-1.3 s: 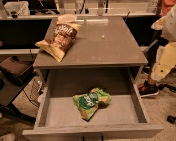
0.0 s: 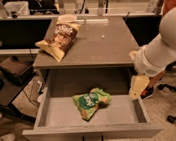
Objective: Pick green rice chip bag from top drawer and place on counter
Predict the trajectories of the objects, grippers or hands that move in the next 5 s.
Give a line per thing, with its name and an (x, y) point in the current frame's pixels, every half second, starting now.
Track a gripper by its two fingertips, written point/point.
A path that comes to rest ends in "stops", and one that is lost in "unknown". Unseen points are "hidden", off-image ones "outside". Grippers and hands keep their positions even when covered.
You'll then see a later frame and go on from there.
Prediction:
green rice chip bag: (91, 102) (91, 102) (91, 102) (91, 102) (91, 102) (91, 102) (90, 102) (91, 102) (91, 102) (92, 101) (94, 96)
robot gripper: (132, 99)/(130, 54) (130, 98)/(129, 53) (124, 100)/(123, 58) (115, 107)/(113, 67) (104, 116)/(101, 80) (93, 119)/(91, 87) (89, 118)/(87, 91) (87, 112)/(87, 96) (86, 110)/(87, 98) (88, 109)/(88, 97) (90, 104)/(91, 91)

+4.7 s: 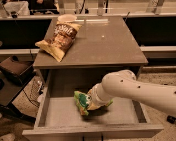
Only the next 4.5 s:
green rice chip bag: (92, 101) (96, 91) (103, 77) (104, 73) (109, 63) (110, 49) (111, 42) (111, 40) (110, 41) (109, 41)
robot gripper: (88, 109)/(89, 96) (93, 99)/(93, 86) (99, 85)/(98, 70) (101, 81)/(100, 66) (106, 69)/(105, 55) (108, 54)/(107, 41) (109, 48)/(108, 34) (109, 46)/(108, 33) (109, 47)/(108, 35) (108, 47)/(108, 35)

